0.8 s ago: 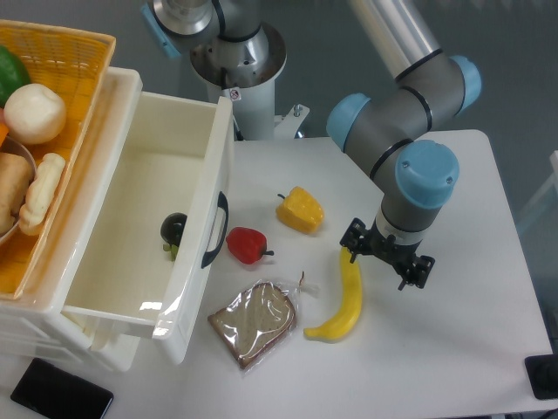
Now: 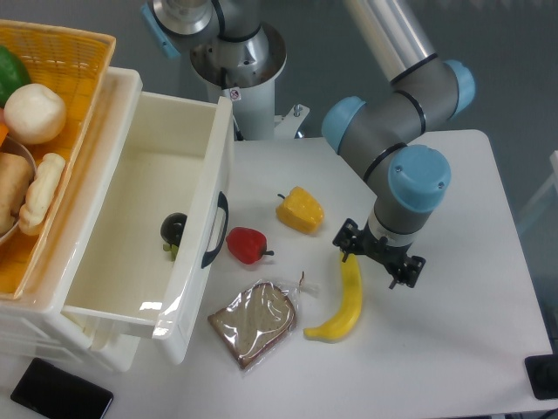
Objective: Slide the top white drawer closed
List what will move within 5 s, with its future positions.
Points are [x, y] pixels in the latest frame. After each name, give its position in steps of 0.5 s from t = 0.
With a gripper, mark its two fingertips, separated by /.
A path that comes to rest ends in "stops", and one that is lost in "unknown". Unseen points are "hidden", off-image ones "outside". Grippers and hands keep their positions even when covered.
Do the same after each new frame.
white drawer with black handle: [152, 222] [152, 222] [152, 222] [152, 222] [151, 222] [151, 222] [150, 222] [140, 220] [127, 218] [107, 216] [88, 214]
black robot gripper: [344, 261]/[391, 288] [315, 257]/[348, 276] [287, 253]/[306, 264] [258, 249]/[263, 251] [248, 241]/[253, 244] [238, 233]/[243, 236] [228, 225]/[233, 228] [218, 221]/[222, 223] [205, 217]/[209, 219] [185, 214]/[189, 216] [167, 212]/[171, 215]

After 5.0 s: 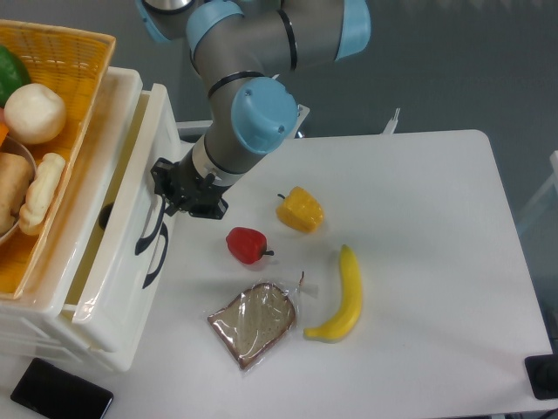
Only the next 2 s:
white drawer with black handle: [88, 214] [81, 213] [75, 213] stops
black robot gripper: [167, 212]/[171, 215] [161, 212]/[165, 215] [155, 212]/[160, 215] [155, 213]/[163, 218] [164, 216]/[184, 229]

